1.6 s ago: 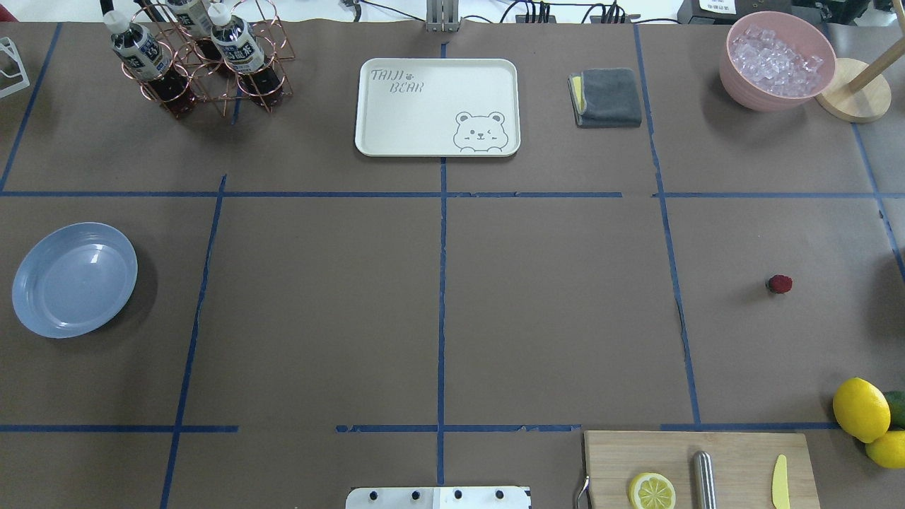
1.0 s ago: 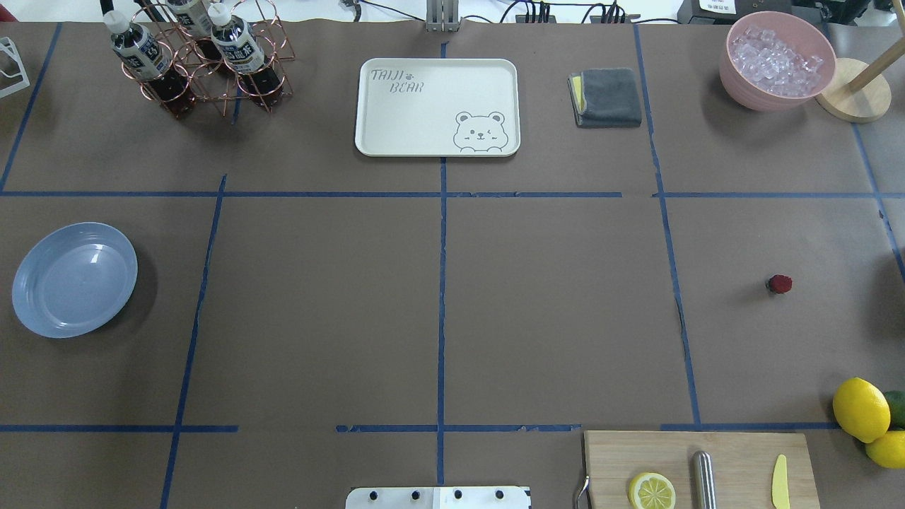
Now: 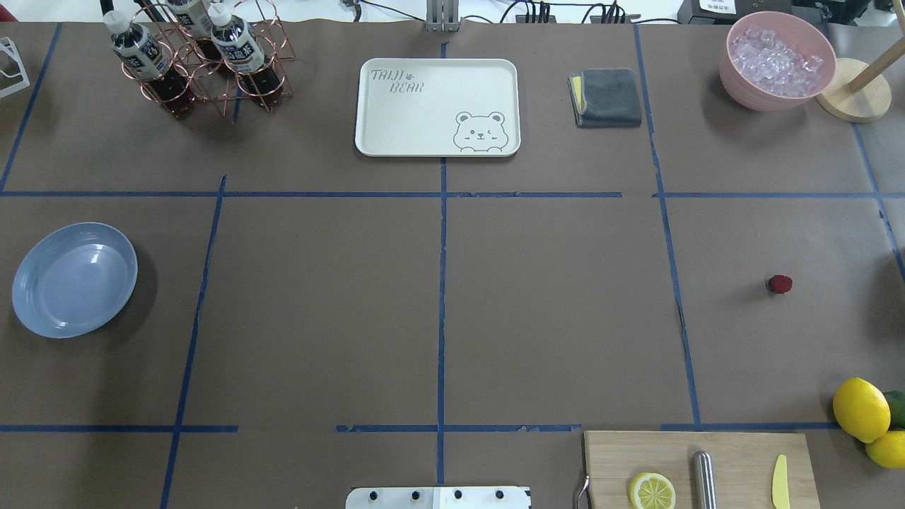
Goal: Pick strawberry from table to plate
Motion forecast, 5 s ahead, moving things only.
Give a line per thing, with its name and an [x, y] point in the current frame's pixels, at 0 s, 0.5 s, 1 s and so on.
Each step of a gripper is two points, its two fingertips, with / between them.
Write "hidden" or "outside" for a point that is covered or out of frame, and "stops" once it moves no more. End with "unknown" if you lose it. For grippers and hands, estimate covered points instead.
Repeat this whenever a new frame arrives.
blue plate: [75, 280] [75, 280] [75, 280] [75, 280] [75, 280] [75, 280] [78, 275] [86, 258] [98, 238] [199, 180] [362, 214]
robot's left gripper: outside outside outside outside/[7, 257] outside/[27, 265] outside/[35, 269] [19, 266]/[37, 270] [31, 274]/[34, 274] [41, 224]/[43, 224] [133, 177]/[135, 176] [304, 230]/[307, 229]
robot's right gripper: outside outside outside outside outside outside outside outside outside [859, 174]/outside [802, 187]/[851, 193]

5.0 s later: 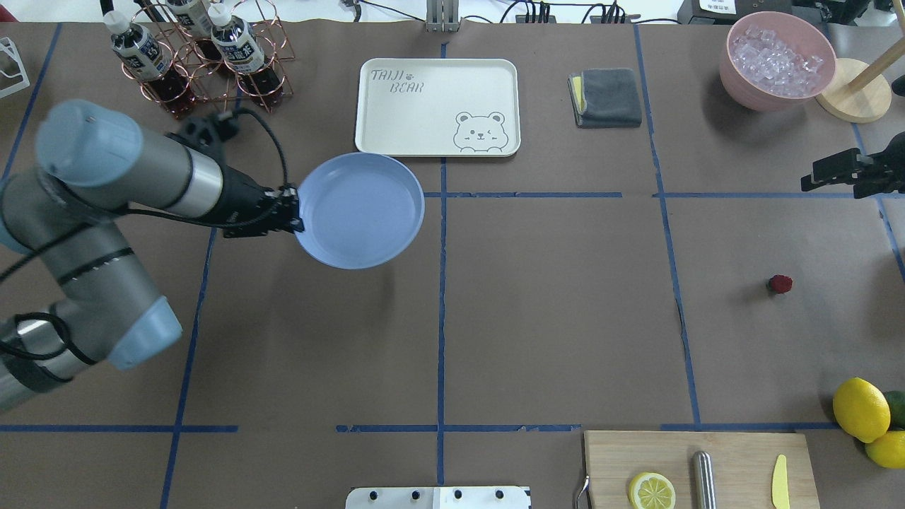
blue plate: [359, 211] [400, 248] [440, 285] [451, 296] stops
red strawberry: [779, 284] [779, 284] [779, 284] [779, 284] [779, 284] [779, 284] [779, 284] [779, 284] [779, 284] [769, 274] [722, 232]
robot's left gripper: [293, 224]/[295, 223] [377, 284]/[380, 283] [391, 307]/[394, 306] [367, 301]/[394, 290] [339, 266]/[387, 244] [333, 256]/[381, 233] [331, 256]/[379, 232] [331, 256]/[378, 233] [330, 256]/[378, 232] [330, 254]/[378, 231] [304, 230]/[353, 209]
robot's right gripper: [804, 185]/[853, 191] [784, 209]/[832, 215] [775, 226]/[824, 231] [772, 235]/[821, 239] [766, 273]/[814, 271] [755, 288]/[802, 284] [752, 287]/[791, 284] [758, 284]/[791, 282] [762, 282]/[791, 280] [769, 274]/[785, 274] [720, 231]/[735, 231]

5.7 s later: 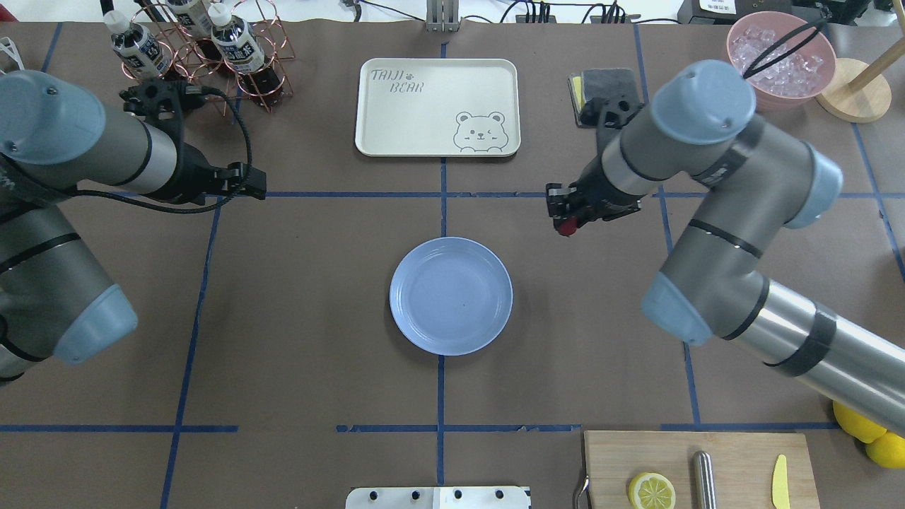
red strawberry: [566, 226] [499, 258] [456, 276] [450, 283] stops
robot's left gripper: [204, 197]/[259, 193] [120, 175]/[176, 182] [90, 167]/[147, 178] [89, 167]/[146, 178] [88, 166]/[145, 177] [62, 159]/[119, 172] outside outside outside outside outside
robot's right gripper: [555, 222]/[573, 223] [479, 260]/[497, 260] [444, 273]/[462, 272] [440, 281]/[457, 280] [425, 279]/[472, 276] [497, 222]/[556, 218] [673, 183]/[730, 169] [857, 190]/outside outside outside outside

